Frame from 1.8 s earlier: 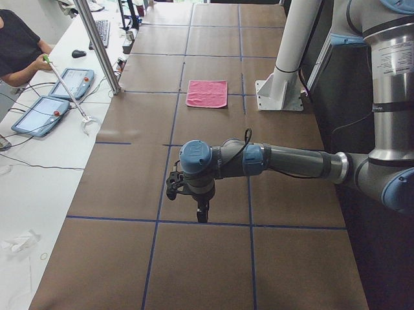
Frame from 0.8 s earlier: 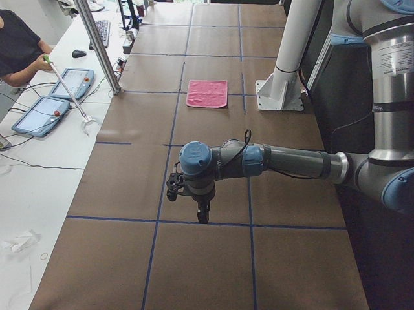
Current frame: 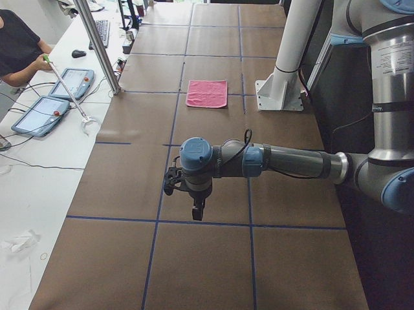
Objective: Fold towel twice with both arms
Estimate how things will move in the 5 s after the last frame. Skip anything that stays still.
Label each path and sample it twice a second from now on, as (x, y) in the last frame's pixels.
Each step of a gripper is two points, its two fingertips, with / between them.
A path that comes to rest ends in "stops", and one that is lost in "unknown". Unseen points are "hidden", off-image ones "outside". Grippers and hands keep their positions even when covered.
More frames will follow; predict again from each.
robot's left gripper: (200, 216)/(204, 192) (199, 207)/(204, 185) (191, 184)/(197, 165) (192, 160)/(195, 142) (198, 132)/(197, 116) (209, 114)/(205, 101) (215, 110)/(211, 97) stops
robot's right gripper: (222, 0)/outside (218, 4)/outside (213, 16)/(213, 12) (211, 33)/(213, 29) (213, 50)/(217, 46) (222, 67)/(227, 63) (224, 79)/(231, 74) (223, 81)/(230, 77) (223, 82)/(229, 78) (223, 82)/(228, 79) (224, 80)/(224, 80)

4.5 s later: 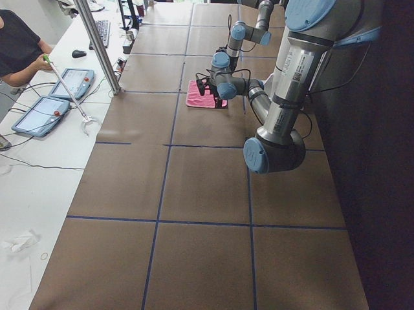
robot's left gripper: (216, 108)/(211, 95) (217, 108)/(212, 95) (226, 107)/(219, 95) (234, 109)/(228, 99) (231, 109)/(225, 100) (229, 109)/(224, 102) (228, 109)/(224, 102) (227, 108)/(225, 104) (226, 106)/(226, 106) (226, 103)/(226, 102) (227, 97)/(227, 97)
robot's right gripper: (223, 82)/(228, 79) (224, 80)/(224, 80) (223, 80)/(223, 80) (223, 79)/(223, 79) (223, 79)/(224, 79) (223, 79)/(223, 79) (223, 79)/(223, 79) (223, 79)/(223, 79) (223, 79)/(223, 79) (223, 78)/(223, 78) (228, 75)/(228, 75)

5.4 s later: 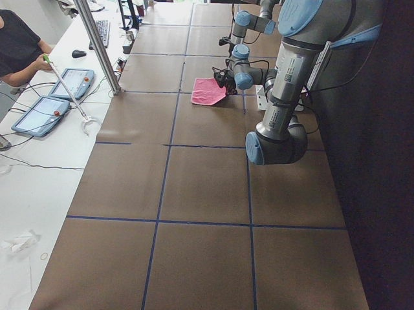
pink and grey towel: (210, 90) (208, 91) (205, 91) (203, 91) stops
robot's left gripper: (227, 95)/(227, 95) (214, 92)/(214, 92) (202, 93)/(202, 92) (198, 96)/(198, 96) (197, 97)/(197, 97) (196, 99)/(194, 96) (198, 97)/(193, 88) (210, 101)/(202, 92) (213, 104)/(205, 96) (213, 106)/(205, 99) (210, 103)/(208, 101)
robot's right gripper: (229, 73)/(229, 73) (220, 69)/(220, 69) (211, 67)/(211, 67) (200, 70)/(200, 70) (193, 72)/(193, 72) (191, 74)/(192, 74) (190, 69)/(199, 66) (193, 56)/(202, 53) stops

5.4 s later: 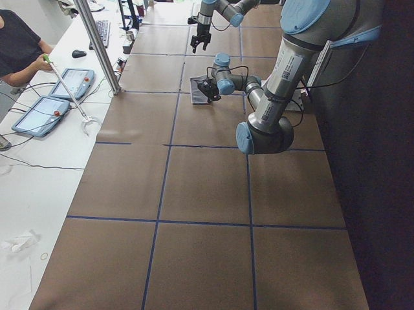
robot's left gripper: (209, 102)/(209, 102) (203, 102)/(203, 102) (193, 97)/(193, 97) (202, 88)/(202, 88) (207, 81)/(207, 81) (203, 76)/(203, 76) (205, 79)/(203, 68) (211, 78)/(209, 64) (206, 90)/(206, 76) (193, 119)/(196, 105) (179, 156)/(187, 141)
robot's right gripper: (194, 53)/(203, 50) (194, 52)/(203, 50) (194, 52)/(203, 50) (193, 52)/(203, 50) (193, 52)/(203, 49) (193, 52)/(203, 49) (193, 48)/(203, 46) (191, 41)/(201, 40) (193, 35)/(201, 32) (198, 28)/(203, 23) (203, 17)/(204, 12)

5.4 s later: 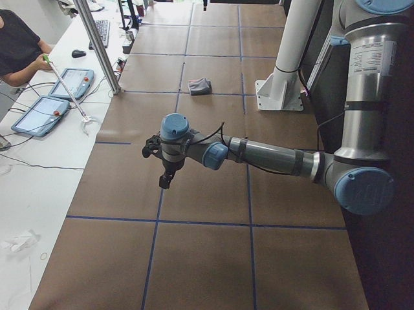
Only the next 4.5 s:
robot's left gripper: (168, 184)/(179, 166) (175, 207)/(184, 186) (183, 214)/(190, 192) (186, 211)/(192, 189) (196, 222)/(200, 199) (198, 222)/(198, 199) (193, 224)/(192, 201) (197, 222)/(198, 198) (202, 218)/(202, 194) (203, 217)/(202, 193)
robot's right gripper: (204, 11)/(204, 6) (207, 8)/(207, 2) (209, 6)/(208, 1) stops

